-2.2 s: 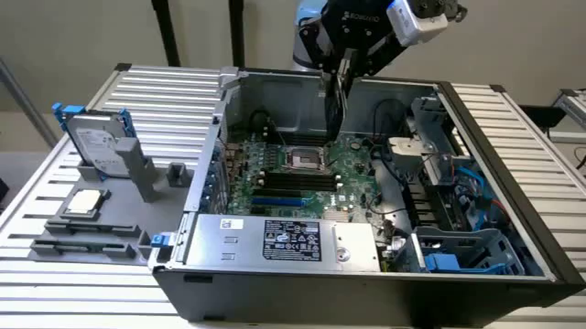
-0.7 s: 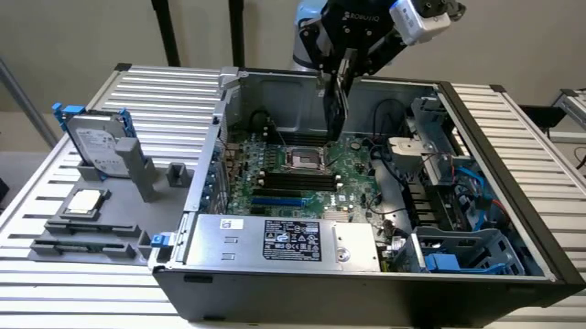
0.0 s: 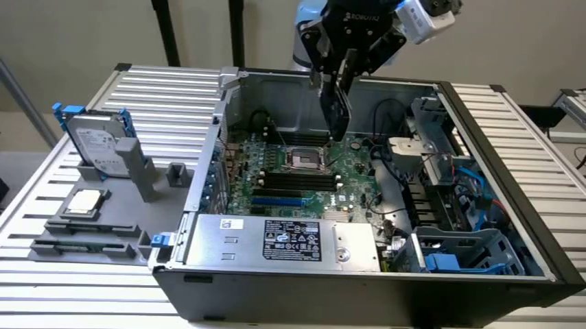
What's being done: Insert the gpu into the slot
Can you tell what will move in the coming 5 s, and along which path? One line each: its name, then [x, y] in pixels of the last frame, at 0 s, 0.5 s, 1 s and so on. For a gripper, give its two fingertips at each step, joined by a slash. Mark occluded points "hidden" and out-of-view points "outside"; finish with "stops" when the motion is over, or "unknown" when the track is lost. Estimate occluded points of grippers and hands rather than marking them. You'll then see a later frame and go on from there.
graphics card with black cooler: [333, 104] [333, 103] [332, 102] [331, 101] [329, 99] [328, 98] [327, 97] stops

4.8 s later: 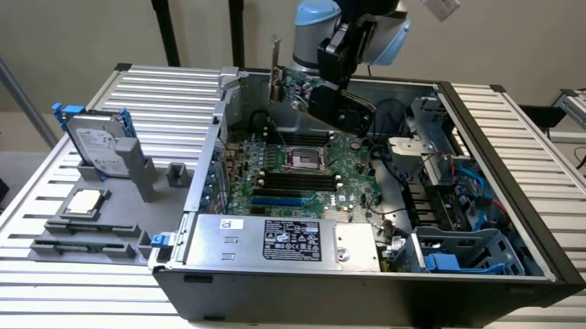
graphics card with black cooler: [323, 99] [322, 99] [321, 101] [319, 105] [316, 109] [315, 114] [313, 120] [312, 125] [307, 129] [301, 132] [295, 135]
gripper: [334, 94]/[330, 99] [334, 93]/[330, 98] [332, 92]/[329, 98] [330, 96]/[328, 102] [329, 101]/[327, 107] [327, 106]/[326, 112] [325, 112]/[325, 119] [324, 117]/[324, 124] [323, 121]/[323, 128] [316, 123]/[316, 131] [305, 126]/[304, 133]

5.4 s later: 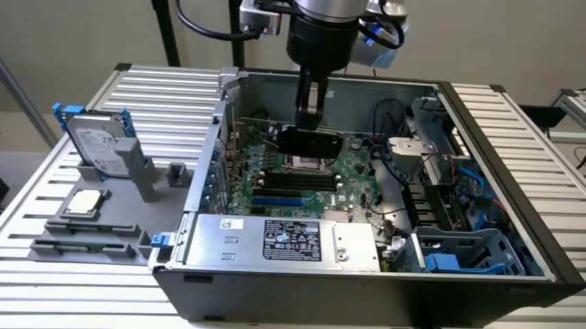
graphics card with black cooler: [290, 138] [288, 145] [286, 152] [284, 157] [282, 162] [281, 167] [279, 172] [278, 175] [277, 178] stops
gripper: [301, 129]/[301, 136] [300, 137]/[299, 145] [298, 145]/[298, 152] [296, 149]/[296, 157] [295, 154]/[294, 162] [294, 159]/[294, 167] [293, 163]/[293, 171] [292, 167]/[292, 175] [291, 171]/[291, 179] stops

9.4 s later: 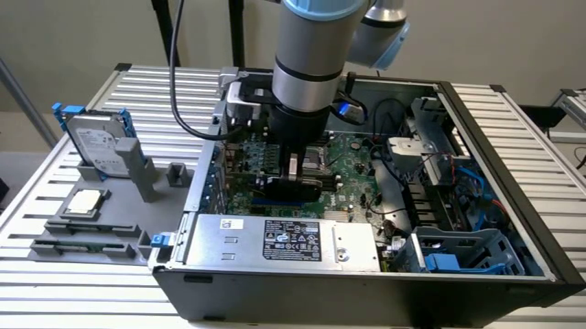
gripper: [285, 179]/[285, 187] [285, 179]/[285, 187] [285, 179]/[285, 187] [284, 180]/[284, 188] [284, 180]/[284, 188] [284, 181]/[284, 189] [284, 182]/[284, 190] [284, 180]/[284, 191] [284, 173]/[284, 184] [284, 167]/[283, 179] [275, 167]/[275, 179]

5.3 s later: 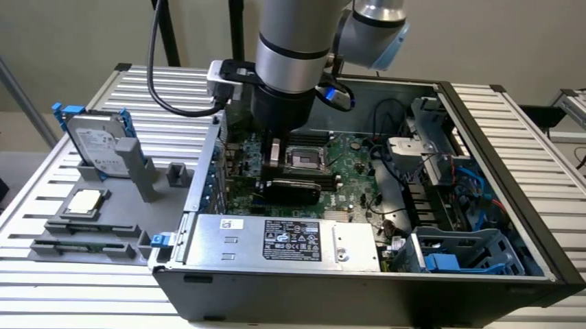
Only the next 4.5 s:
gripper: [268, 167]/[268, 178] [258, 171]/[258, 172] [252, 171]/[252, 171] [251, 166]/[251, 167] [248, 165]/[248, 165] [244, 165]/[244, 165] [241, 162]/[241, 162] [237, 160]/[237, 160] [236, 159]/[236, 159] [232, 159]/[232, 159]

